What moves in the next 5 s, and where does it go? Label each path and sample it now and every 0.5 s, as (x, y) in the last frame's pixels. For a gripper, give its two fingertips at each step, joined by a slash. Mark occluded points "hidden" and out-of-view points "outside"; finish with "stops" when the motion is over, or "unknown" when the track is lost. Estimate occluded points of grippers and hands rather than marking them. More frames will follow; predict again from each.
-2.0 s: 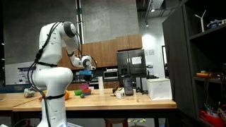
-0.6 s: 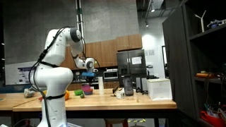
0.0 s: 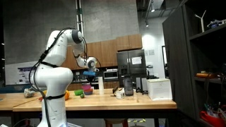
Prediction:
gripper: (91, 85)/(91, 85) (92, 86)/(91, 86) (93, 87)/(90, 86) (92, 85)/(86, 84) (90, 84)/(83, 84) (88, 85)/(81, 85) (86, 87)/(80, 87) (85, 89)/(80, 90) (84, 90)/(82, 91) (83, 90)/(83, 90) (85, 89)/(85, 89)

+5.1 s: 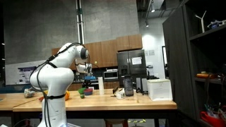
green bowl: (82, 91) (86, 87) (88, 84) (89, 84) (91, 84) (91, 84) (91, 83) (92, 83) (92, 83) stops
gripper: (86, 89)/(86, 89) (90, 85)/(90, 85) (92, 82)/(92, 82) (94, 81)/(94, 81) (95, 81)/(95, 81) (95, 81)/(94, 81) (94, 80)/(94, 80) (95, 79)/(94, 79) (94, 79)/(94, 79) (93, 79)/(93, 79) (92, 78)/(92, 78)

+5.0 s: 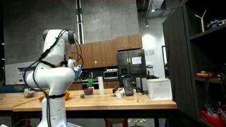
green bowl: (90, 83) (89, 83) (89, 83) (90, 82) (91, 82) (91, 82) (91, 82) (90, 82) (90, 81) (89, 82) (85, 82)
gripper: (92, 78)/(92, 78) (90, 78)/(90, 78) (90, 78)/(90, 79) (91, 77)/(90, 78) (90, 77)/(90, 77) (90, 77)/(90, 77) (90, 77)/(90, 77) (89, 77)/(89, 77) (88, 77)/(88, 77) (88, 77)/(88, 77) (86, 77)/(86, 78)

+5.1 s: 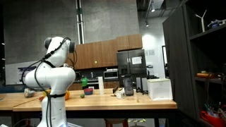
green bowl: (84, 82) (83, 85) (81, 87) (79, 89) (78, 90) (76, 92) stops
gripper: (86, 77)/(85, 78) (84, 80)/(84, 81) (85, 83)/(85, 83) (84, 86)/(84, 86) (82, 88)/(82, 88) (81, 90)/(81, 90) (82, 90)/(79, 89) (84, 88)/(77, 88) (84, 86)/(78, 86) (84, 84)/(78, 84) (85, 81)/(78, 82)

